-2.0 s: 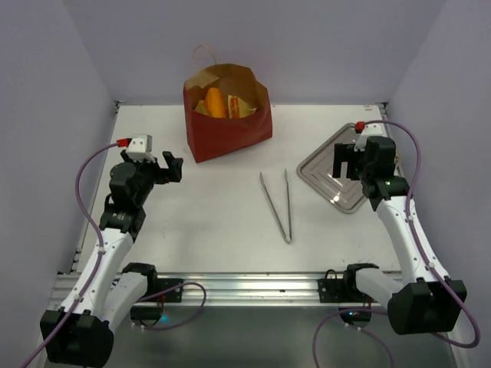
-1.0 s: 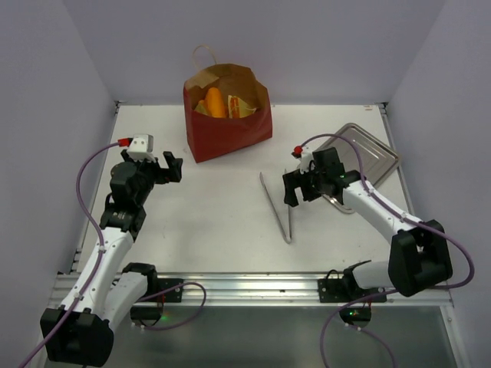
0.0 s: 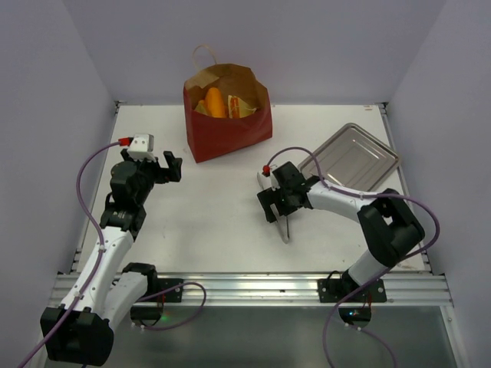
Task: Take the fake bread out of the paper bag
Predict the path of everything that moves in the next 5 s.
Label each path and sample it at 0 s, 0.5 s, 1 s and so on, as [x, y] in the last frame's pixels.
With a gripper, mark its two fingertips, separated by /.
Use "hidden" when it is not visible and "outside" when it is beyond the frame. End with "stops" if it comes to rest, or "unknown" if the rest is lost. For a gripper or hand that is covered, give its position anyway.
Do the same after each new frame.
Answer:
red paper bag: [228, 113] [228, 113] [228, 113] [228, 113] [228, 113] [228, 113] [228, 113] [228, 113] [228, 112] [227, 118] [218, 138]
metal tongs: [278, 207] [277, 205] [282, 201] [299, 177] [311, 166] [314, 168] [313, 170] [313, 172] [312, 172] [314, 171] [319, 168]
bread slice: [203, 111] [203, 111] [203, 111] [203, 111] [203, 111] [203, 111] [203, 111] [203, 111] [203, 110] [202, 118] [194, 147]
long orange bread loaf: [216, 108] [216, 108] [216, 108] [216, 108] [216, 108] [216, 108] [216, 108] [216, 108] [217, 107] [217, 114] [210, 139]
triangular sandwich: [240, 109] [240, 109] [240, 109] [240, 109] [240, 109] [240, 109] [240, 109] [240, 108] [241, 107] [240, 114] [232, 138]
robot's left gripper: [153, 157]/[180, 159] [153, 157]/[180, 159] [153, 157]/[180, 159] [154, 157]/[181, 159] [154, 154]/[181, 157] [156, 143]/[182, 143] [176, 81]/[196, 76] [188, 87]/[202, 84] [198, 83]/[199, 83] [198, 93]/[198, 93] [189, 120]/[189, 120]
robot's right gripper: [268, 219]/[288, 209] [270, 214]/[284, 206] [282, 210]/[282, 210] [309, 177]/[310, 176] [311, 175]/[318, 170] [314, 175]/[321, 170] [313, 179]/[320, 175] [311, 180]/[317, 175] [312, 180]/[317, 175] [313, 180]/[318, 176] [319, 177]/[325, 171]

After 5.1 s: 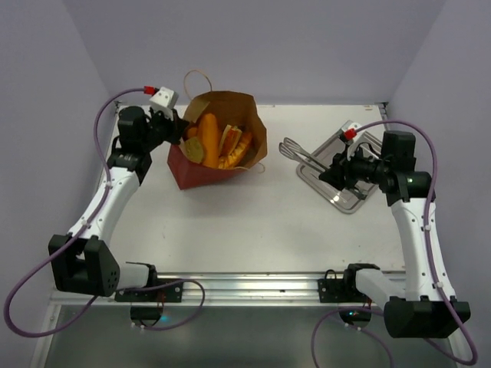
red paper bag: [217, 140] [228, 157] [247, 176] [250, 188] [253, 197] [250, 197] [258, 191] [264, 189] [267, 189] [268, 188] [266, 185]
metal tongs: [320, 168] [321, 181] [303, 197] [306, 195] [311, 195] [316, 201] [313, 209] [301, 206] [292, 201] [285, 197] [284, 194]
bread slice: [193, 150] [202, 169] [217, 181] [221, 190] [224, 202] [227, 204] [235, 201] [244, 200] [246, 200] [246, 199] [245, 195]
long orange bread loaf: [209, 142] [221, 162] [238, 177] [243, 183] [248, 190] [251, 192] [260, 187] [268, 183] [271, 183] [269, 184] [267, 185]
triangular sandwich: [231, 141] [244, 154] [263, 168] [268, 172] [271, 180] [275, 189] [282, 184] [289, 181] [291, 180] hidden hidden
braided bread loaf: [236, 153] [245, 170] [260, 187] [261, 190] [261, 192] hidden hidden hidden hidden hidden hidden
round bun: hidden [206, 181] [218, 193] hidden hidden hidden hidden hidden hidden hidden hidden
ridged bread roll: [196, 133] [209, 149] [227, 162] hidden hidden hidden hidden hidden hidden hidden [254, 166]
robot's left gripper: [189, 122]/[189, 122] [202, 145]/[202, 145] [218, 160]/[218, 160] [224, 172]/[224, 172] [221, 185]/[221, 185] [228, 188]/[228, 188] [238, 187]/[238, 187] [244, 181]/[244, 181] [246, 181]/[246, 181] [245, 179]/[245, 179] [235, 171]/[235, 171]
robot's right gripper: [320, 176]/[325, 171] [322, 191]/[326, 182] [305, 205]/[307, 196] [304, 203]/[307, 196] [310, 202]/[314, 196] [315, 206]/[319, 199] [312, 217]/[315, 210] [298, 214]/[301, 206] [293, 206]/[298, 196] [286, 203]/[290, 195] [288, 200]/[290, 197]

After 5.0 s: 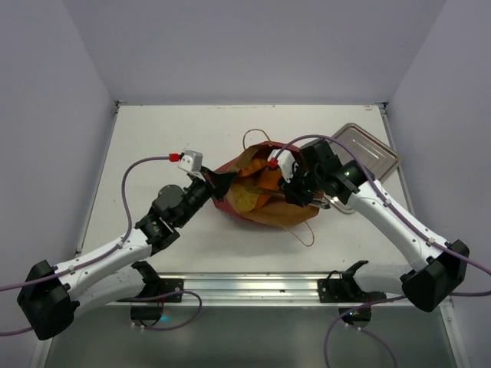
red paper bag: [266, 185] [253, 181] [242, 175] [238, 175] [234, 181] [233, 184] [232, 184] [233, 183] [234, 183] [237, 184] [245, 188]
metal tongs: [284, 195] [293, 188] [299, 179] [337, 141] [368, 152] [372, 152] [371, 151] [375, 152] [377, 154] [370, 160] [350, 170]
bread slice: [245, 195] [247, 184] [256, 171] [292, 113] [338, 124] [346, 130] [348, 132] [350, 135] [352, 139] stops
long orange bread loaf: [267, 186] [257, 181] [244, 177] [237, 178] [232, 183] [230, 185] [230, 184] [230, 183] [231, 183] [235, 184] [242, 185]
triangular sandwich: hidden hidden [265, 166] [258, 166] [253, 173] [252, 174] [251, 173] [252, 172] [253, 171] [256, 173] [264, 176]
round bun: hidden hidden [220, 190] [213, 191] [205, 195] [204, 197] [203, 197] [204, 197] [206, 197] [209, 197] [217, 196]
ridged bread roll: [254, 166] [238, 167] [221, 167] [215, 168] [211, 170] [210, 171] [210, 171] [211, 171] [212, 171] [218, 171] [229, 168]
robot's left gripper: [236, 172]/[236, 172] [220, 168]/[220, 168] [205, 165]/[205, 165] [199, 167]/[199, 167] [194, 171]/[194, 171] [193, 175]/[193, 175] [194, 176]/[194, 176] [196, 177]/[196, 177] [197, 177]/[197, 177] [204, 180]/[204, 180] [216, 182]/[216, 182]
robot's right gripper: [288, 200]/[289, 197] [298, 188]/[300, 185] [310, 188]/[312, 184] [341, 147]/[345, 144] [369, 157]/[373, 157] [367, 158]/[370, 159] [368, 156]/[371, 157] [373, 156]/[379, 158] [374, 156]/[381, 159] [364, 165]/[370, 164] [352, 178]/[359, 169]

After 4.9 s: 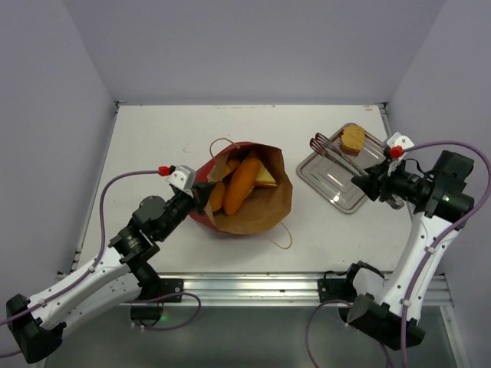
red paper bag: [245, 189] [248, 186] [251, 183] [254, 188] [255, 192] [254, 195] stops
metal tongs: [354, 169] [333, 179] [311, 189] [304, 185] [302, 184] [302, 188] [303, 191] [301, 192] [297, 189] [296, 188] [300, 190]
long orange bread loaf: [242, 186] [246, 183] [250, 181] [253, 183] [253, 187] [253, 189] stops
triangular sandwich: [263, 176] [268, 174] [272, 172] hidden hidden hidden hidden hidden hidden hidden hidden
round bun: [216, 196] [221, 194] [225, 192] [228, 194] [228, 197] [228, 199] stops
ridged bread roll: [229, 169] [233, 167] [237, 165] [241, 167] hidden hidden hidden hidden hidden hidden hidden
robot's left gripper: [215, 182]/[215, 182] [221, 178]/[221, 178] [225, 175]/[225, 175] [227, 180]/[227, 180] [228, 185]/[228, 185] [229, 192]/[229, 192] stops
robot's right gripper: [353, 179]/[360, 172] [339, 184]/[344, 174] [303, 200]/[305, 191] [306, 183]/[308, 171] [304, 182]/[305, 168] [309, 189]/[310, 174] [311, 195]/[311, 181] [307, 193]/[307, 178] [306, 190]/[307, 175] [306, 189]/[307, 174] [310, 194]/[311, 179]

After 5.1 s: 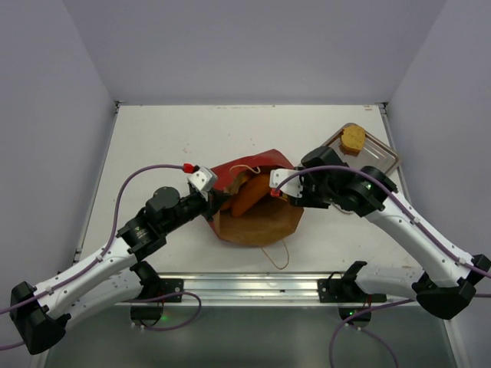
red paper bag: [254, 198] [254, 199] [254, 199] [253, 198] [248, 187] [244, 179] [240, 182] [238, 185] [233, 188] [231, 190] [230, 192]
metal tongs: [301, 190] [305, 194] [305, 193] [310, 194] [315, 188] [322, 170] [339, 152] [359, 143] [364, 157] [368, 175] [372, 183]
long orange bread loaf: [252, 192] [252, 194] [252, 194] [252, 196] [252, 188] [256, 161] [274, 130] [303, 110] [319, 124] [328, 147] [329, 154]
triangular sandwich: hidden hidden hidden hidden [260, 170] [256, 171] [254, 176] [250, 177] [247, 181] stops
braided bread loaf: hidden hidden hidden hidden hidden [255, 196] [253, 196] [250, 199] [245, 203] stops
round bun: [228, 202] [228, 202] [228, 202] [227, 201] [227, 201] [228, 203] [225, 205] [221, 207] [215, 211] [213, 214] [213, 215]
ridged bread roll: hidden hidden hidden hidden [235, 175] [226, 181] [223, 184] [220, 186] [216, 188] [214, 190] [213, 191]
robot's left gripper: [230, 195]/[230, 195] [231, 195]/[231, 195] [231, 195]/[231, 195] [230, 195]/[230, 195] [219, 179]/[219, 179] [214, 177]/[214, 177] [206, 179]/[206, 179] [203, 181]/[203, 181] [196, 184]/[196, 184] [194, 188]/[194, 188] [194, 190]/[194, 190]
robot's right gripper: [311, 196]/[313, 181] [314, 201]/[316, 187] [312, 196]/[314, 189] [314, 197]/[315, 195] [319, 192]/[319, 190] [326, 175]/[328, 173] [345, 157]/[347, 155] [367, 147]/[370, 146] [367, 166]/[369, 165] [369, 184]/[371, 183] [368, 188]/[370, 187]

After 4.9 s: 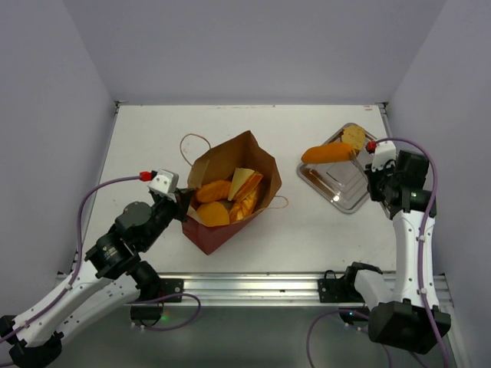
red paper bag: [230, 192] [230, 192] [230, 192] [230, 192] [231, 192] [233, 191] [239, 188] [246, 180] [252, 178] [253, 187] [258, 200]
metal tongs: [371, 182] [375, 188] [377, 193] [377, 193] [381, 191] [380, 188] [373, 173] [352, 160] [316, 178] [304, 202] [309, 209]
long orange bread loaf: [329, 153] [331, 159] [332, 163] [333, 163] [336, 161] [341, 154] stops
triangular sandwich: [245, 184] [245, 184] [245, 184] [245, 184] [246, 184] [247, 185] [256, 185] [263, 181] [272, 177] [273, 182] [277, 190]
braided bread loaf: [243, 206] [243, 206] [243, 206] [243, 206] [244, 206] [246, 206] [254, 205] [260, 200] [261, 198] [262, 206] [262, 212]
round bun: [213, 215] [213, 215] [213, 215] [213, 215] [213, 215] [215, 215] [222, 212] [228, 201] [229, 191] [229, 203] [231, 208]
ridged bread roll: [213, 191] [213, 191] [213, 191] [213, 191] [214, 191] [216, 191] [225, 188] [233, 180] [240, 171] [242, 180] [248, 185]
robot's left gripper: [194, 190]/[194, 190] [194, 190]/[194, 190] [194, 190]/[194, 190] [195, 190]/[195, 190] [196, 190]/[196, 190] [197, 190]/[197, 190] [209, 185]/[209, 185] [218, 166]/[218, 166] [221, 147]/[221, 147] [218, 179]/[218, 179] [222, 193]/[222, 193]
robot's right gripper: [369, 187]/[371, 187] [369, 191]/[371, 190] [374, 196]/[376, 195] [372, 197]/[377, 197] [374, 195]/[383, 195] [374, 192]/[383, 192] [364, 187]/[372, 182] [352, 168]/[359, 158] [312, 184]/[315, 175] [304, 214]/[307, 206] [315, 226]/[317, 218]

